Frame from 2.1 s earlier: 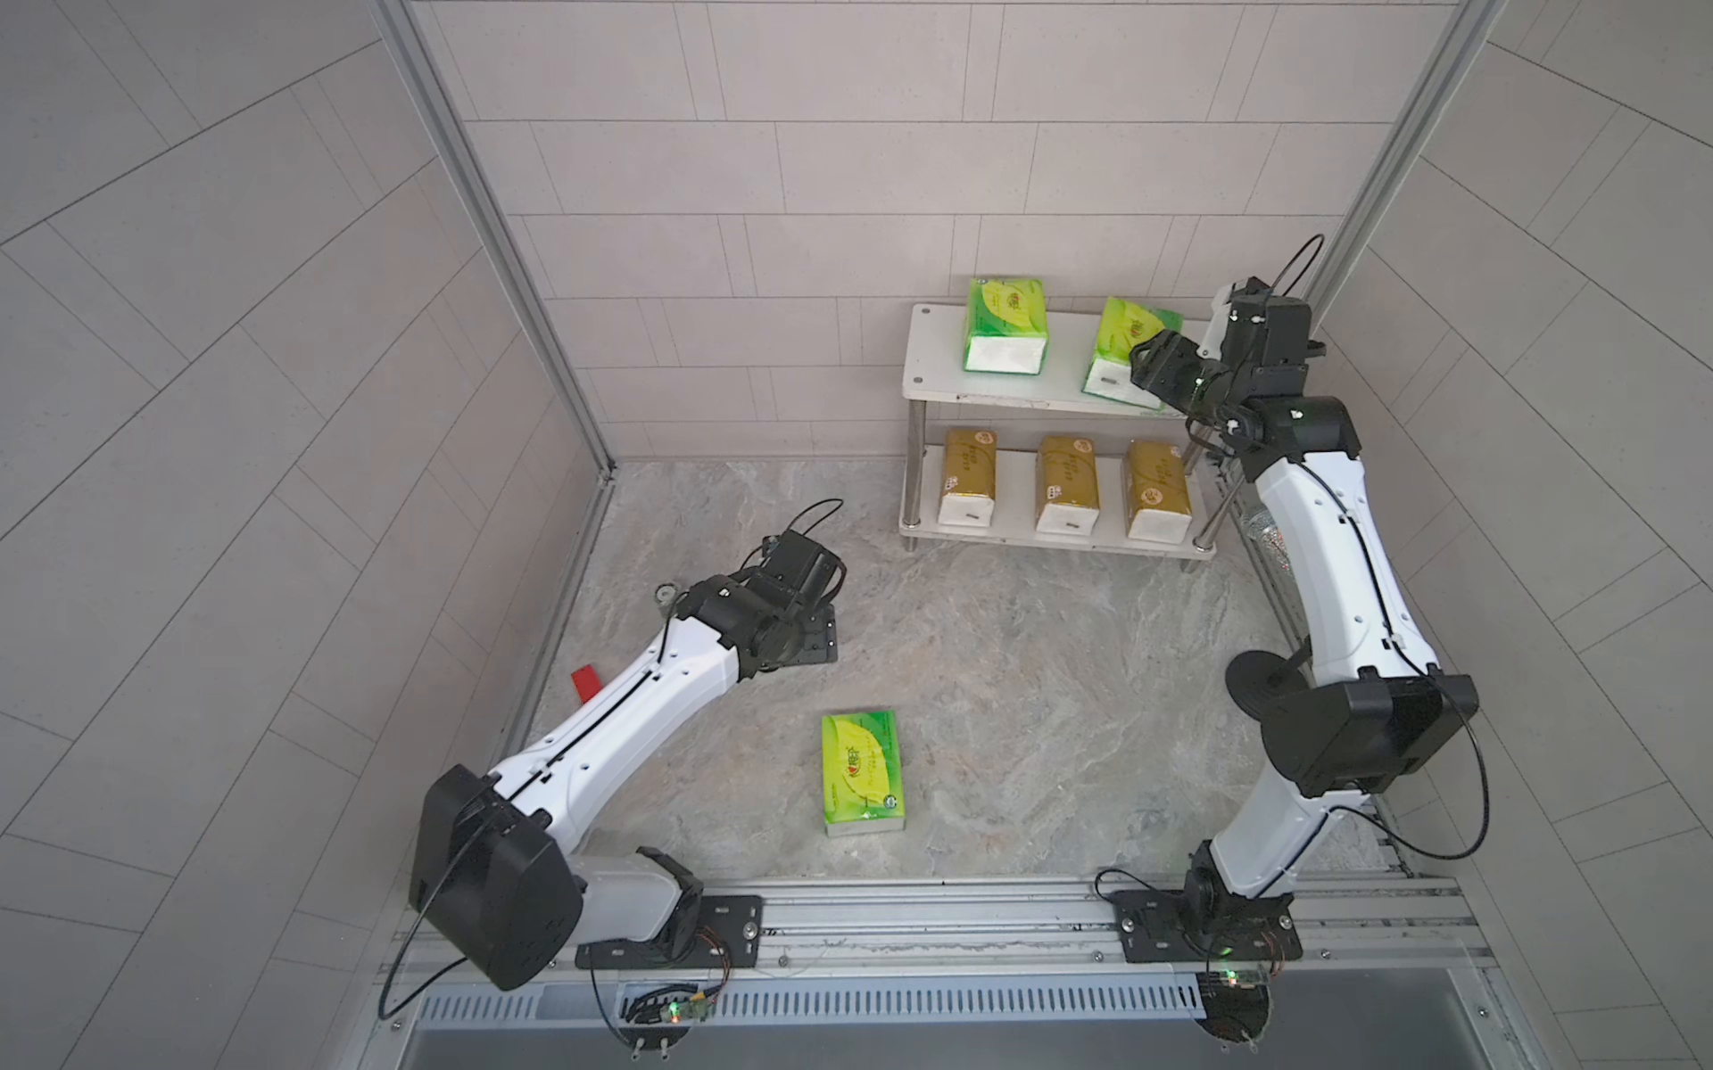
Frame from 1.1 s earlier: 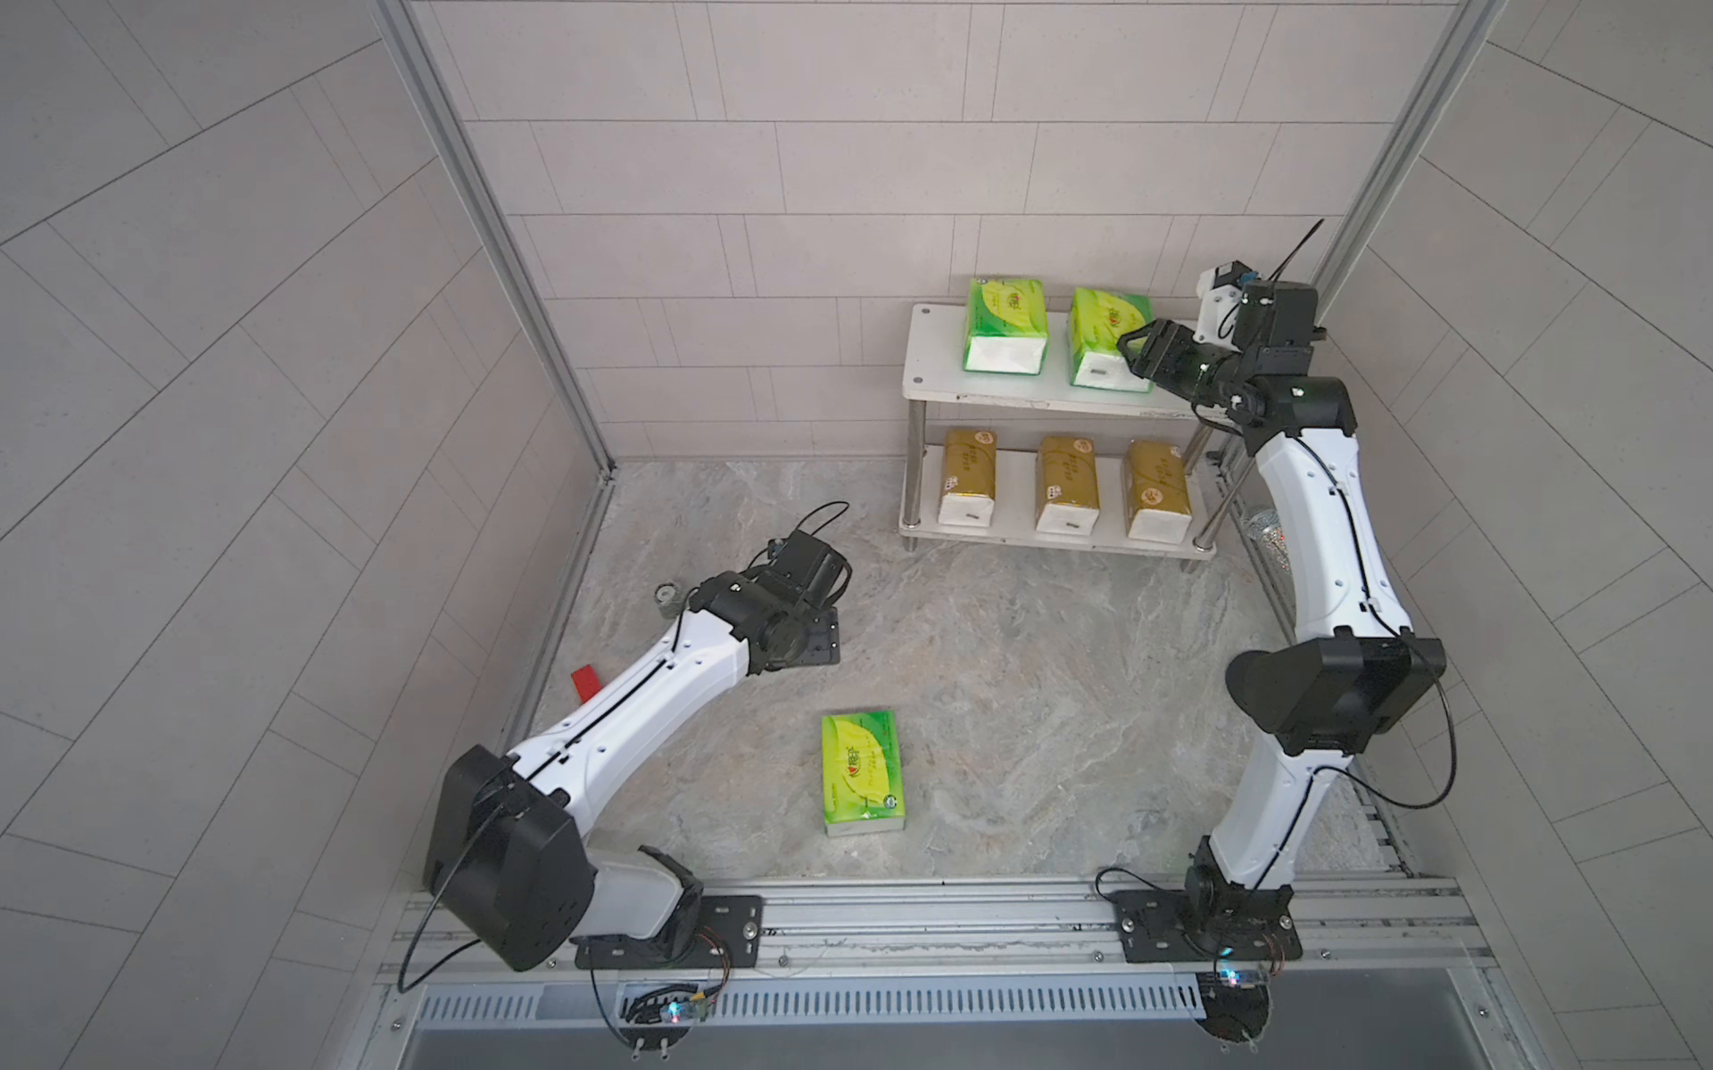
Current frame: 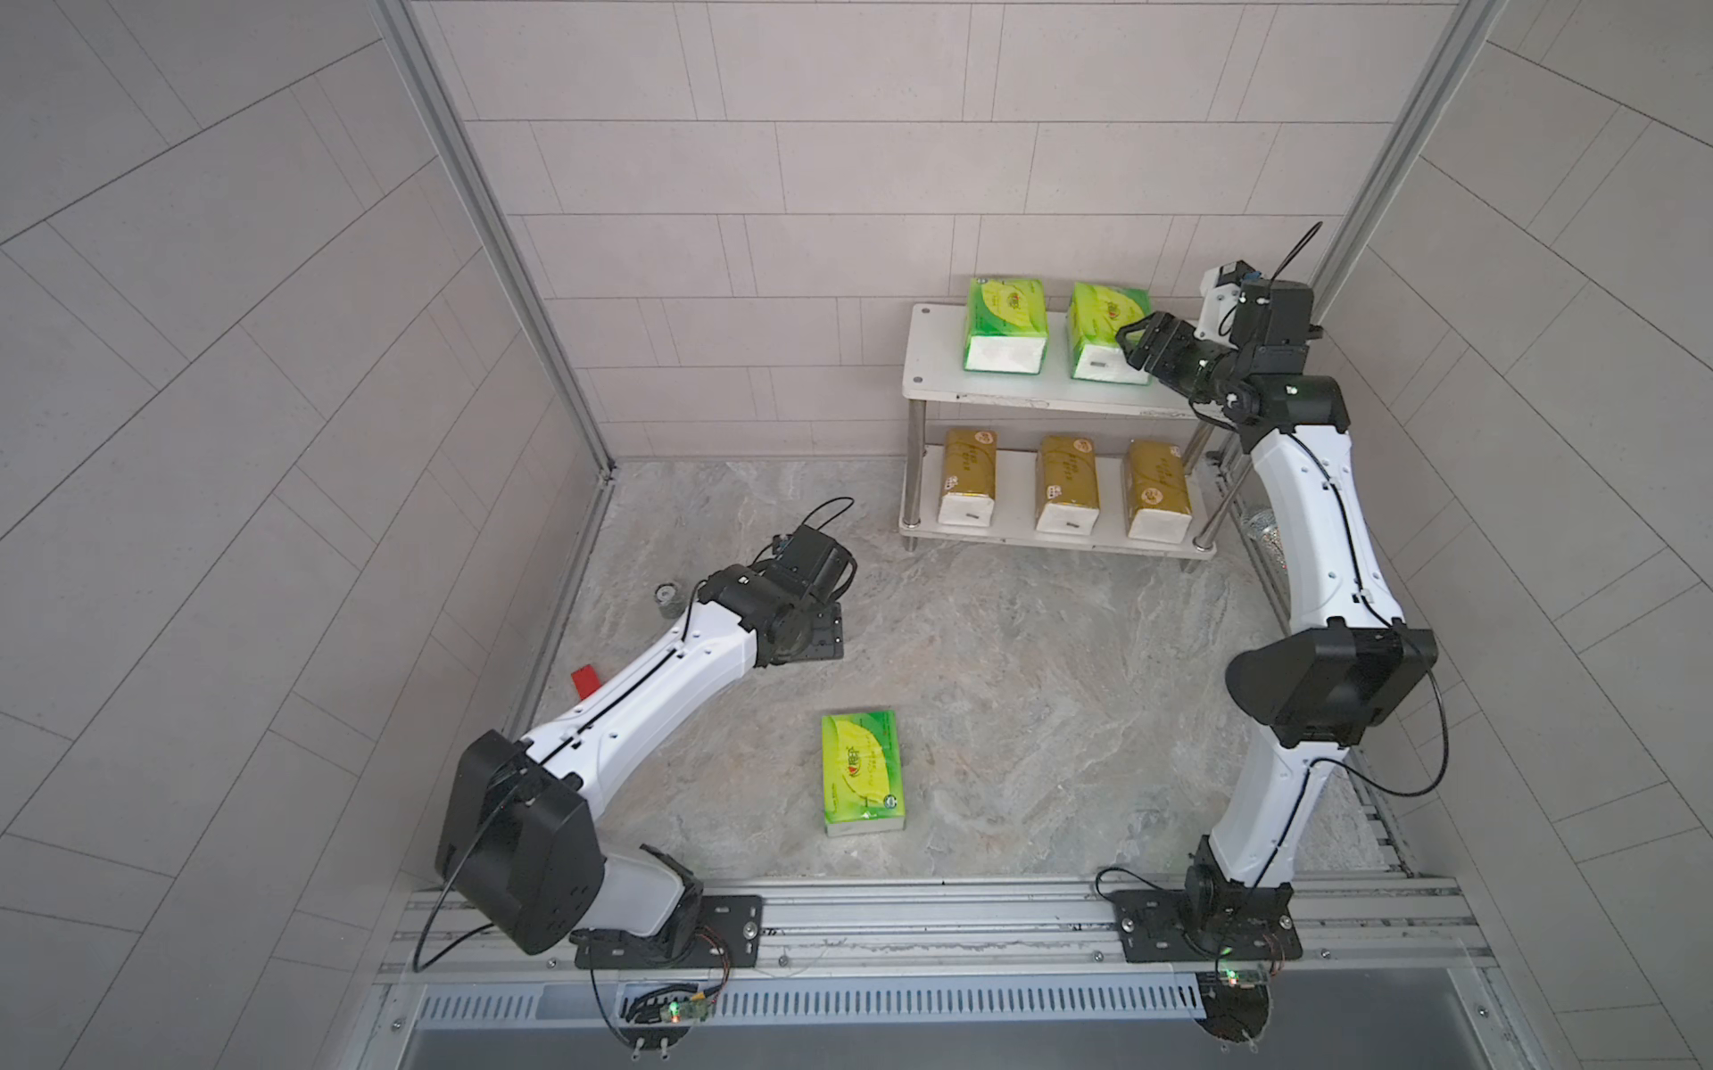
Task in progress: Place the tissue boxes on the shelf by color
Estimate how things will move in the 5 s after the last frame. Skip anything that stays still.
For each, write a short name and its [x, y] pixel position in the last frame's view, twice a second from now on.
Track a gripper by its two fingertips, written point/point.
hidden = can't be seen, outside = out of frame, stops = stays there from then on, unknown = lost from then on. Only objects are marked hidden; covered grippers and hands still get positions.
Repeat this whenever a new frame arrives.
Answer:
green tissue pack: [862, 770] [862, 770] [862, 770] [862, 770] [867, 768] [879, 763] [915, 716] [933, 698] [931, 698] [931, 694] [929, 684]
left gripper: [816, 634]/[835, 639] [816, 634]/[835, 639] [818, 649]/[838, 655] [822, 681]/[843, 688] [834, 711]/[854, 719] [854, 737]/[873, 748] [898, 688]/[919, 698] [916, 660]/[937, 670] [919, 660]/[938, 669] [916, 669]/[935, 677] [904, 657]/[925, 665]
right gripper: [1116, 334]/[1130, 361] [1124, 324]/[1135, 353] [1130, 356]/[1145, 390] [1126, 448]/[1145, 486] [1083, 560]/[1103, 595] [994, 694]/[1011, 717] [980, 719]/[998, 740] [987, 720]/[1005, 741] [990, 723]/[1008, 743] [984, 720]/[1002, 740] [980, 701]/[999, 724]

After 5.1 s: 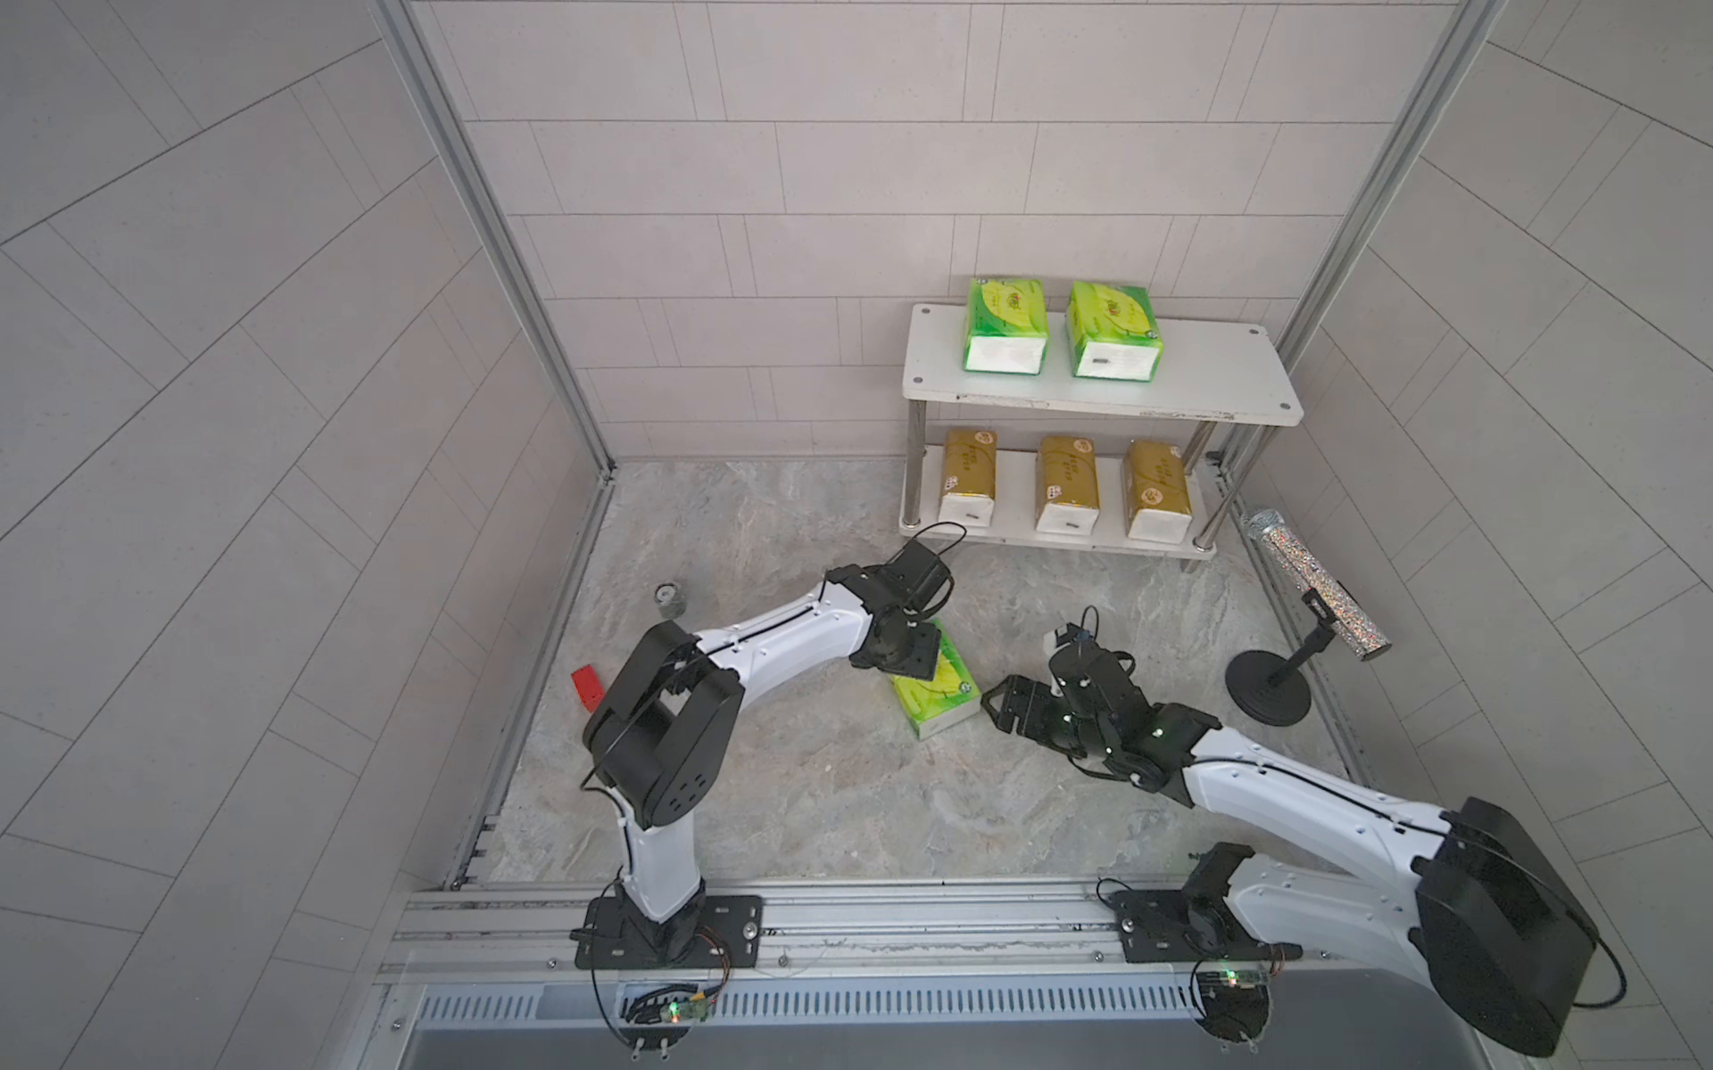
left gripper: [902, 655]/[923, 663] [900, 649]/[921, 656] [898, 643]/[919, 649] [894, 639]/[916, 645] [888, 637]/[909, 642] [879, 630]/[900, 635] [875, 626]/[897, 631] stops
right gripper: [980, 698]/[998, 722] [973, 696]/[993, 719] [967, 694]/[988, 716] [960, 693]/[983, 714] [949, 690]/[973, 712] [934, 682]/[955, 706] [931, 668]/[949, 695] [937, 659]/[949, 688] [927, 659]/[941, 689] stops

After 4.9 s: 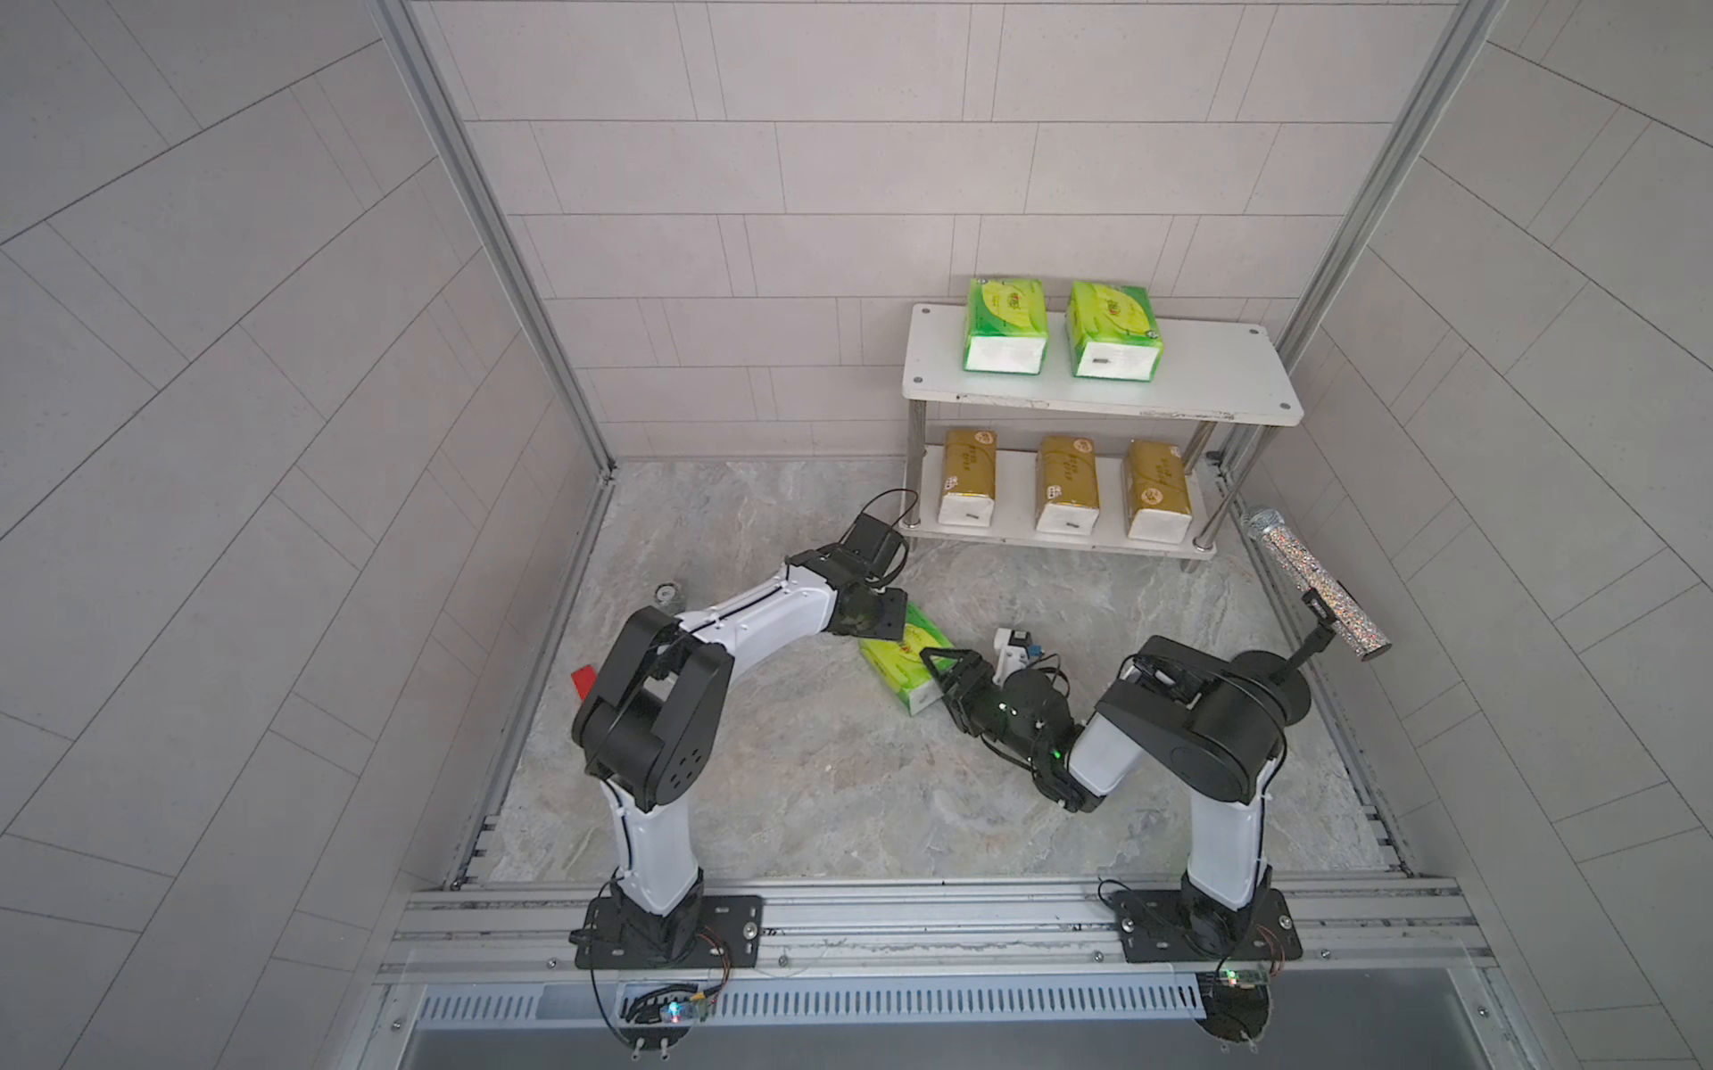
green tissue pack: [910, 658] [921, 640] [1038, 586] [1180, 492] [1249, 421] [1251, 380] [1242, 363] [1231, 353] stops
left gripper: [873, 623]/[894, 629] [852, 573]/[873, 578] [806, 577]/[827, 580] [802, 617]/[820, 620] stops
right gripper: [921, 653]/[937, 685] [935, 638]/[951, 673] [1052, 586]/[1066, 622] [1192, 494]/[1200, 534] [1255, 417]/[1255, 460] [1259, 375]/[1259, 416] [1250, 358]/[1250, 396] [1234, 350]/[1237, 385] [1212, 348]/[1221, 380] [1221, 348]/[1229, 378] [1229, 348]/[1236, 377]

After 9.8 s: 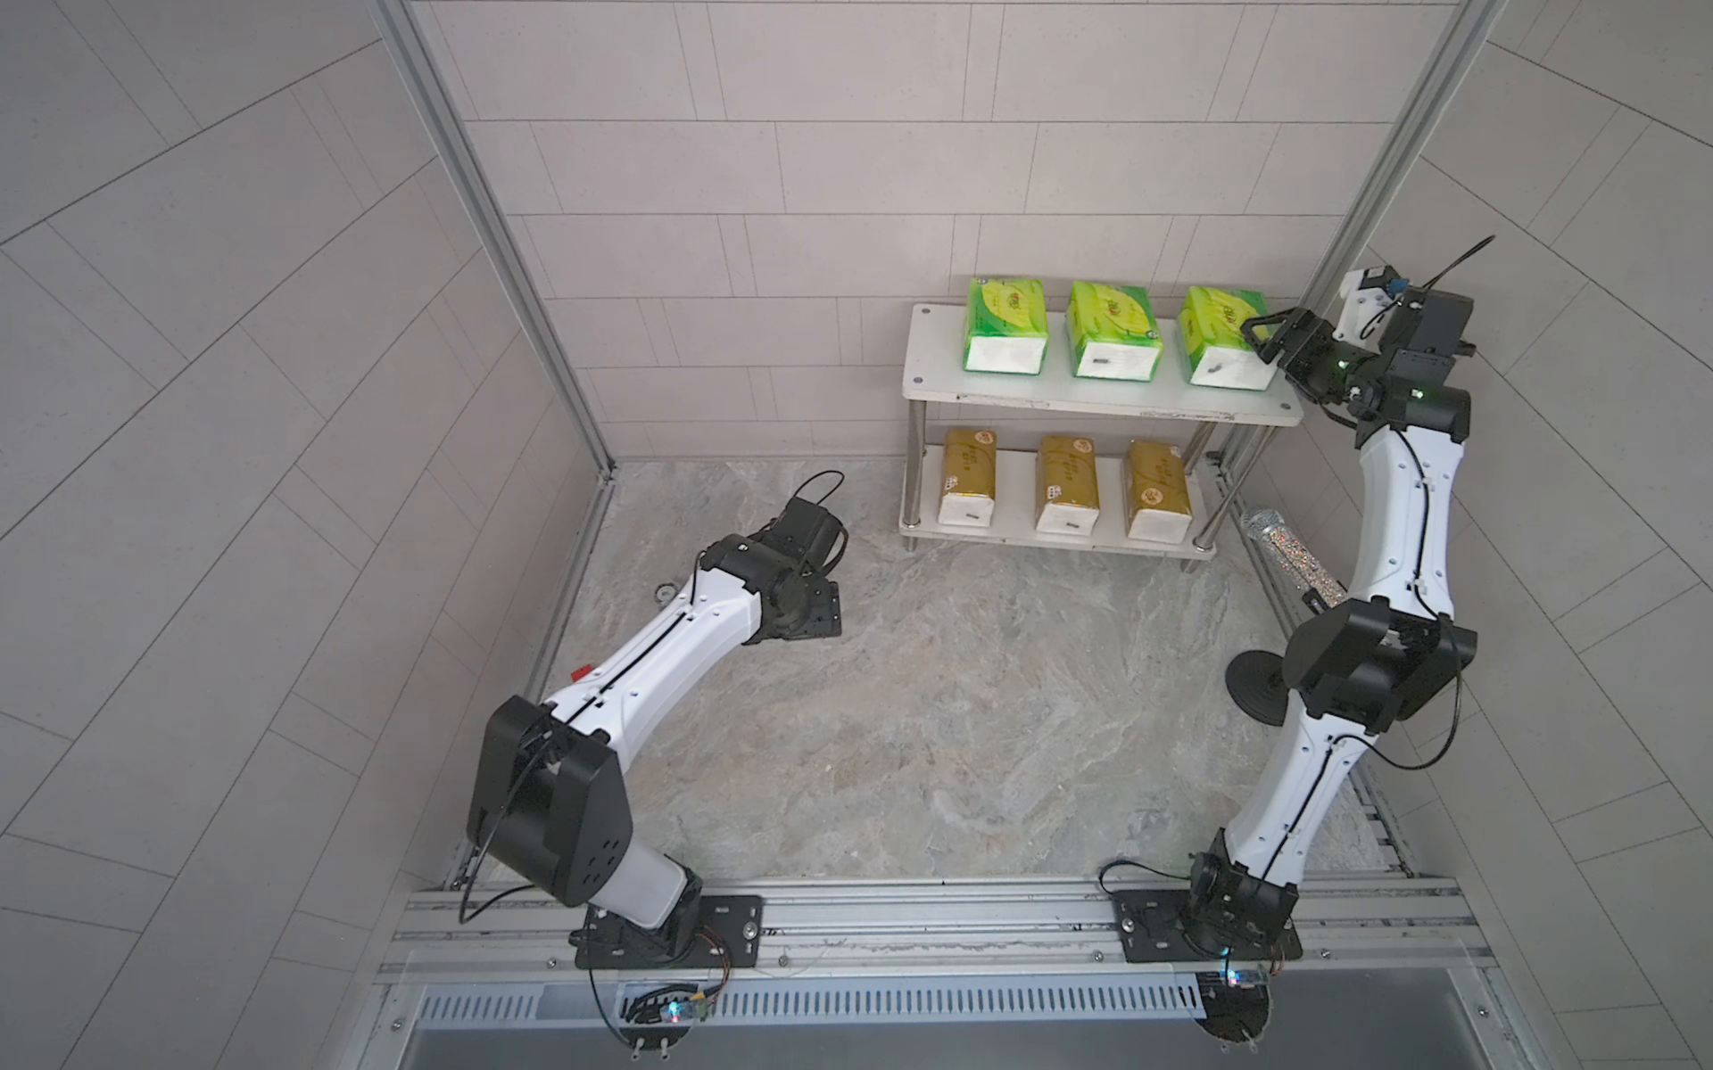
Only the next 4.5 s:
left gripper: [814, 615]/[832, 618] [811, 615]/[830, 618] [811, 617]/[830, 620] [811, 618]/[830, 621] [804, 598]/[823, 601] [771, 596]/[791, 600] [714, 614]/[746, 617] [672, 626]/[720, 626] stops
right gripper: [1242, 326]/[1258, 358] [1240, 329]/[1258, 361] [1241, 327]/[1260, 359] [1257, 305]/[1273, 341] [1264, 374]/[1273, 410] [1187, 508]/[1191, 543] [1109, 604]/[1110, 637] stops

